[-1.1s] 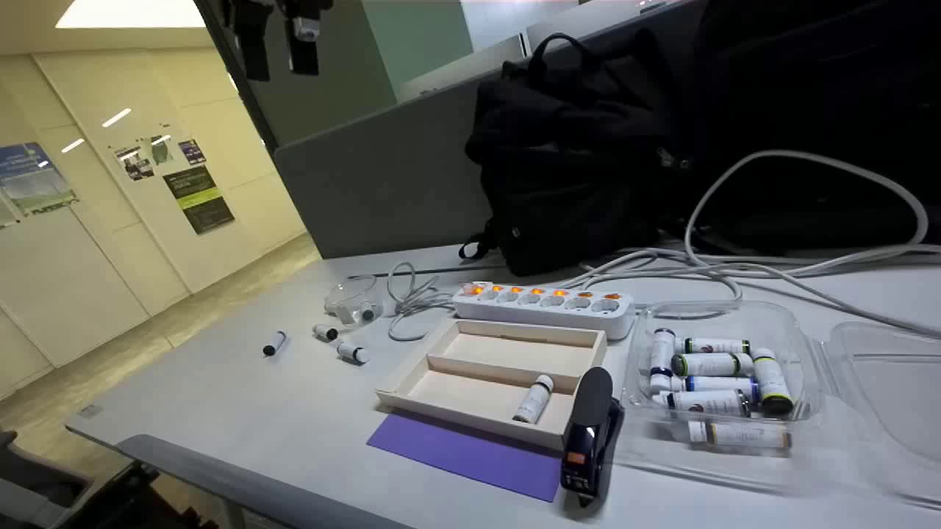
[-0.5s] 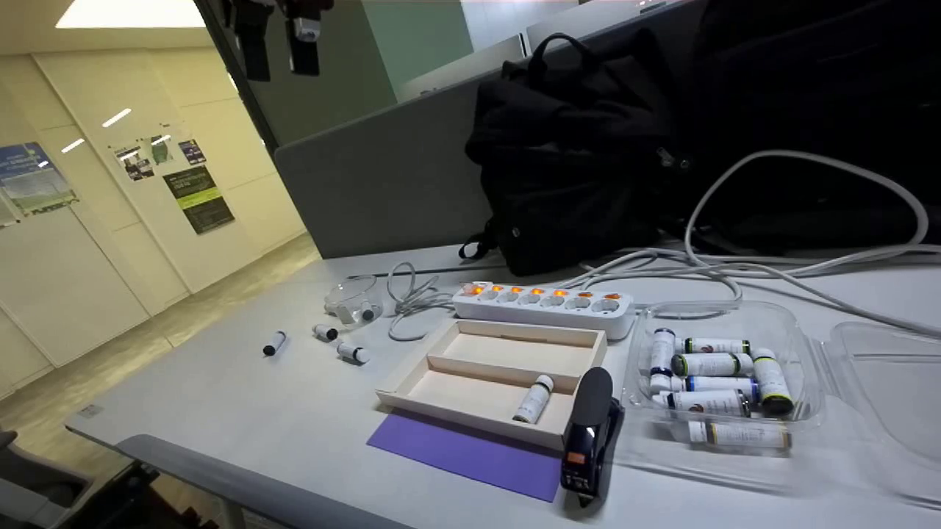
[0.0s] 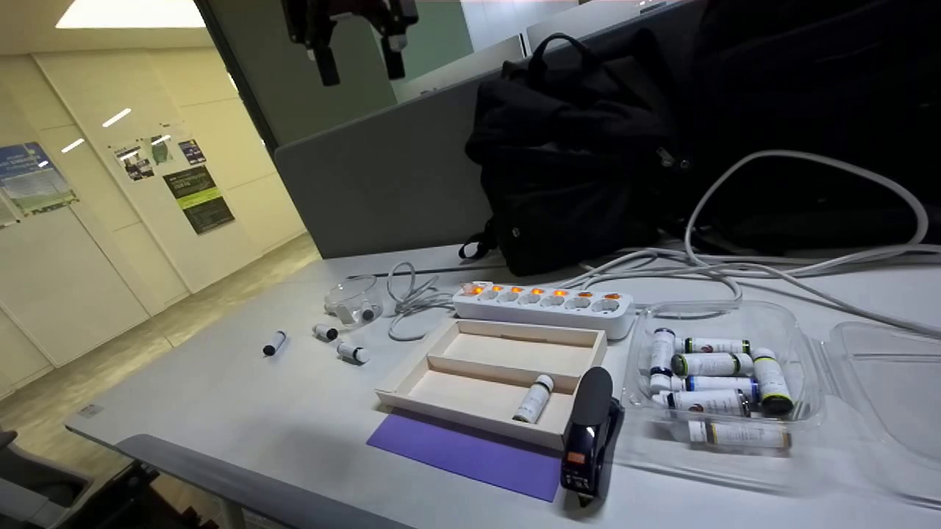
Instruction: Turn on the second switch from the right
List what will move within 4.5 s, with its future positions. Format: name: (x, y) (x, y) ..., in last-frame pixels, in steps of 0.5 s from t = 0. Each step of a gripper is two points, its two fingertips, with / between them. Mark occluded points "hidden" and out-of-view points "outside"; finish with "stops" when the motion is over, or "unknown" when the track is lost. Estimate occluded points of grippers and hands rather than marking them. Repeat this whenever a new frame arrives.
gripper: (397, 77)/(336, 84) (462, 128)/(411, 132) (470, 140)/(423, 142) (504, 174)/(472, 175) (553, 241)/(545, 241) (591, 259)/(590, 259) (594, 281)/(593, 281) (592, 287)/(592, 287) (591, 292)/(590, 292) (599, 294)/(599, 293)

